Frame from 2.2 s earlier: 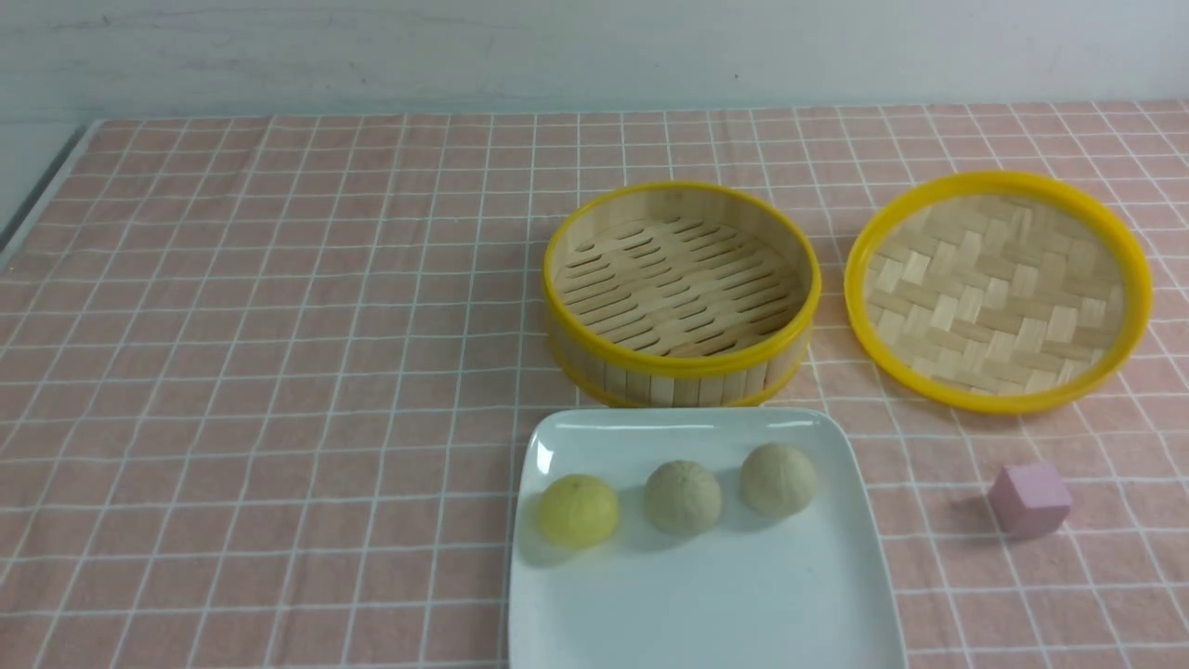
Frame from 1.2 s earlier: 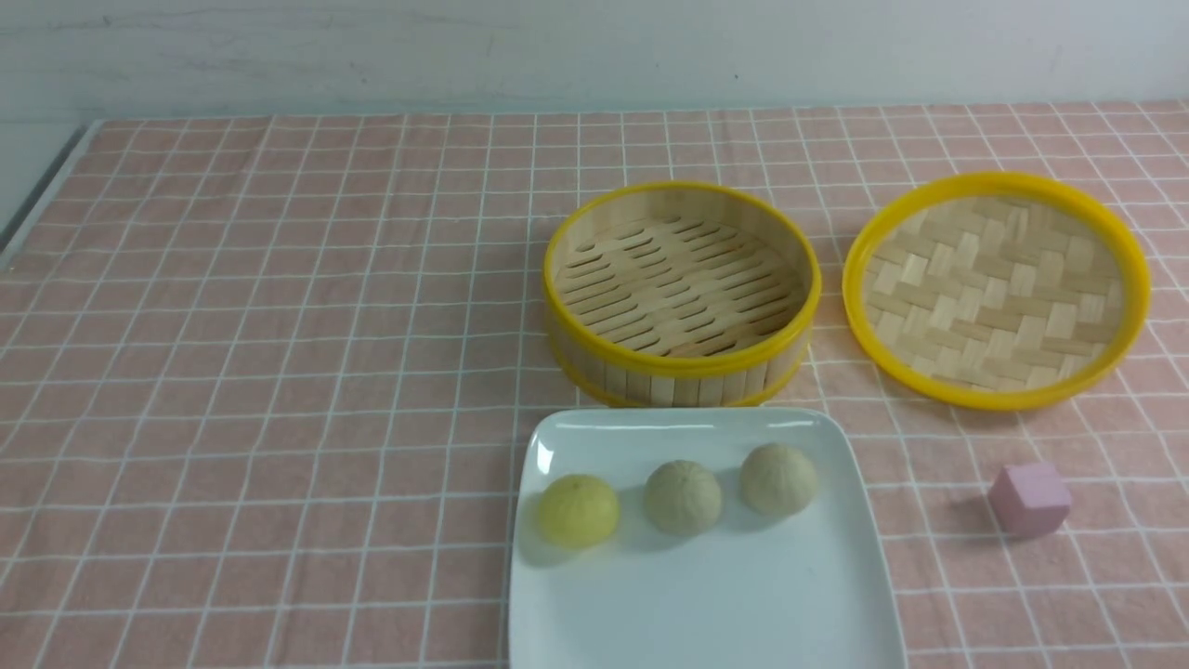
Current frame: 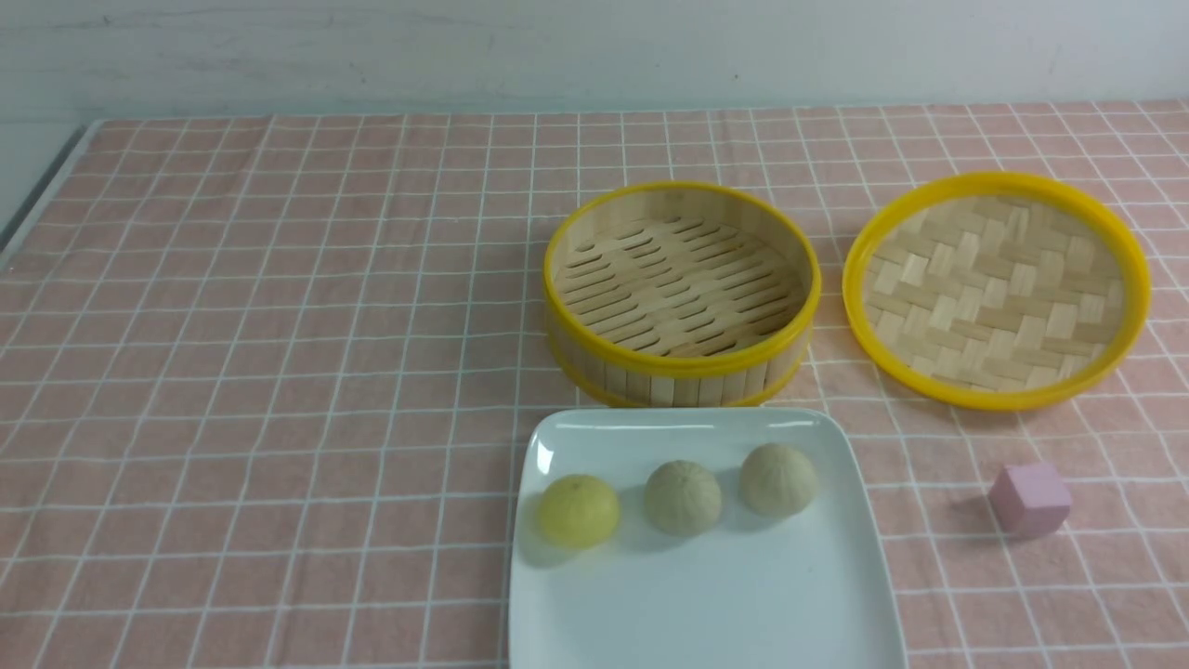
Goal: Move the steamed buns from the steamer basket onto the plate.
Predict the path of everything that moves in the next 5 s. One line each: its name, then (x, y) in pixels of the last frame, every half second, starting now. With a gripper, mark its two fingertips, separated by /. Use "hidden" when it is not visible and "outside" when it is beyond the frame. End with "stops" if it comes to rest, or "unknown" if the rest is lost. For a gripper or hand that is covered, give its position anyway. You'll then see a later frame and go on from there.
robot's left gripper: outside outside (184, 28)/(277, 55) outside/(74, 508) outside outside outside stops

